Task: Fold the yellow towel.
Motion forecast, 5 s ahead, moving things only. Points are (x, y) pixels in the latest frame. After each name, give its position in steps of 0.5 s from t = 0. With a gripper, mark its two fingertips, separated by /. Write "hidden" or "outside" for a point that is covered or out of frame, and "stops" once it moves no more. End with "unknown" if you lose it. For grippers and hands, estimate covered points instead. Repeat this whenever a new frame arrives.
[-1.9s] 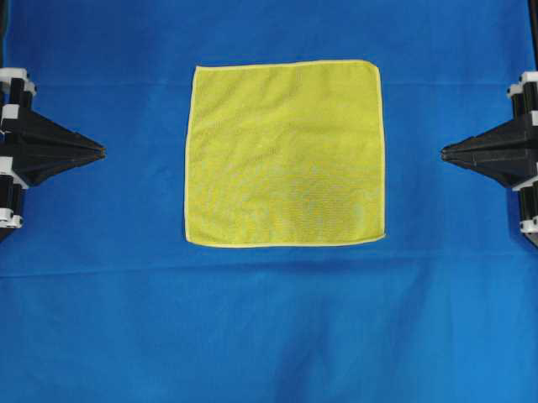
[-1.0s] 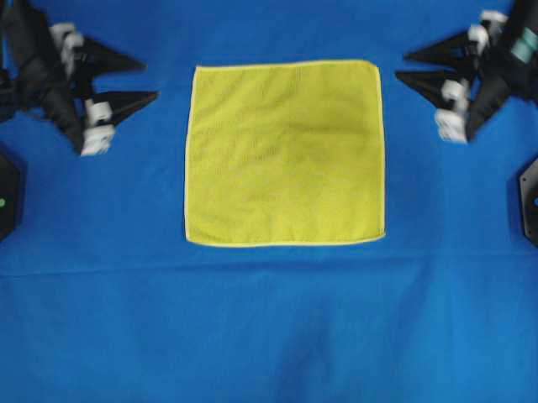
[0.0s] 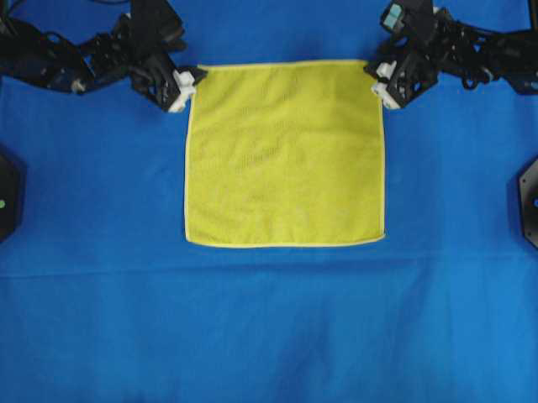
yellow towel: (285, 154) (285, 147) (286, 140) (285, 147) (285, 173) (285, 186) stops
robot's left gripper: (194, 35)/(218, 69) (206, 52)/(210, 58) (209, 34)/(212, 41) (203, 47)/(207, 54) (206, 155)/(207, 163) (204, 207)/(204, 215) (207, 193)/(207, 227) (210, 148)/(212, 183) (202, 121)/(210, 151) (196, 115)/(205, 143) (198, 142)/(199, 148)
robot's right gripper: (360, 73)/(383, 41) (365, 67)/(374, 56) (369, 49)/(378, 37) (371, 56)/(380, 43) (377, 145)/(382, 130) (375, 192)/(378, 177) (371, 210)/(378, 175) (366, 173)/(379, 128) (364, 156)/(382, 116) (363, 153)/(381, 116) (369, 148)/(375, 135)

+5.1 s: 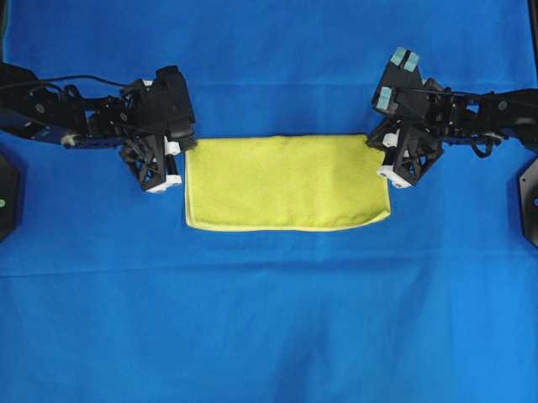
yellow towel: (287, 183) (290, 153) (303, 133) (312, 113) (309, 103) (350, 115) (360, 129) (321, 147) (314, 149) (304, 152) (304, 152)
robot's left gripper: (198, 141)/(199, 148) (194, 125)/(195, 132) (199, 152)/(199, 160) (268, 217)/(266, 226) (318, 233)/(316, 241) (380, 243)/(378, 252) (357, 249)/(356, 257) (299, 250)/(298, 258) (298, 248)/(297, 256) (290, 221)/(282, 274) (246, 173)/(241, 231)
robot's right gripper: (369, 148)/(375, 135) (381, 116)/(388, 102) (380, 101)/(388, 87) (343, 14)/(353, 1) outside (364, 2)/outside (349, 27)/(359, 15) (291, 43)/(299, 30) (290, 47)/(300, 30) (288, 59)/(312, 19) (337, 106)/(356, 57)

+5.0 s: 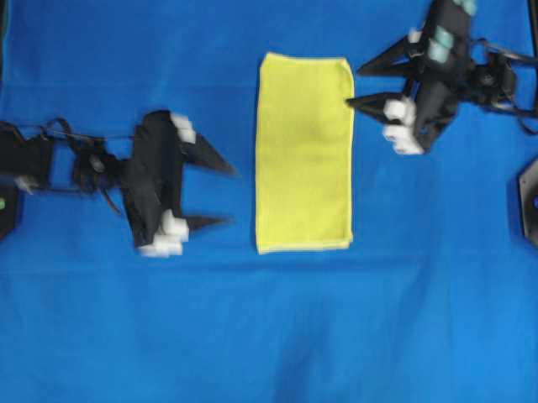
yellow towel: (304, 152) (304, 152) (304, 152) (304, 152) (305, 150) (305, 148) (304, 138) (304, 128) (304, 147) (303, 169) (303, 170)
robot's left gripper: (244, 169)/(239, 227) (173, 97)/(178, 153) (199, 85)/(207, 139) (250, 40)/(268, 82) (266, 32)/(286, 68) (275, 50)/(278, 56) (276, 26)/(280, 33) (280, 20)/(283, 27) (278, 106)/(279, 114) (269, 180)/(269, 188) (273, 193)/(274, 200)
robot's right gripper: (341, 108)/(359, 59) (402, 123)/(417, 71) (379, 100)/(399, 54) (337, 75)/(362, 37) (334, 71)/(356, 40) (338, 65)/(347, 53) (339, 43)/(349, 31) (343, 31)/(353, 19) (350, 93)/(358, 78) (348, 160)/(354, 144) (344, 173)/(349, 157)

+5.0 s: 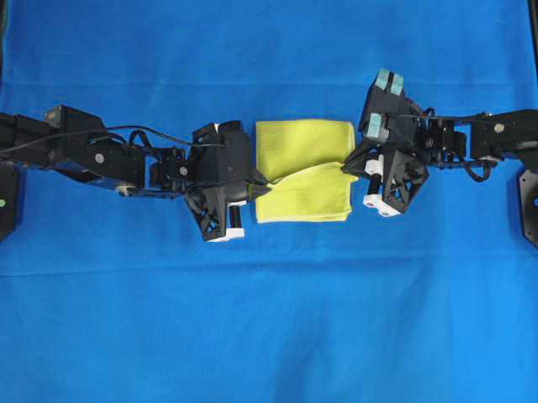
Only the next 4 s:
robot's left gripper: (273, 193)/(274, 200) (274, 182)/(274, 215) (255, 177)/(254, 215) (174, 149)/(170, 193) (84, 147)/(78, 190) (76, 152)/(71, 194) stops
robot's right gripper: (344, 173)/(349, 157) (330, 210)/(341, 164) (345, 206)/(353, 157) (411, 165)/(417, 108) (463, 170)/(467, 115) (459, 176)/(462, 122) stops

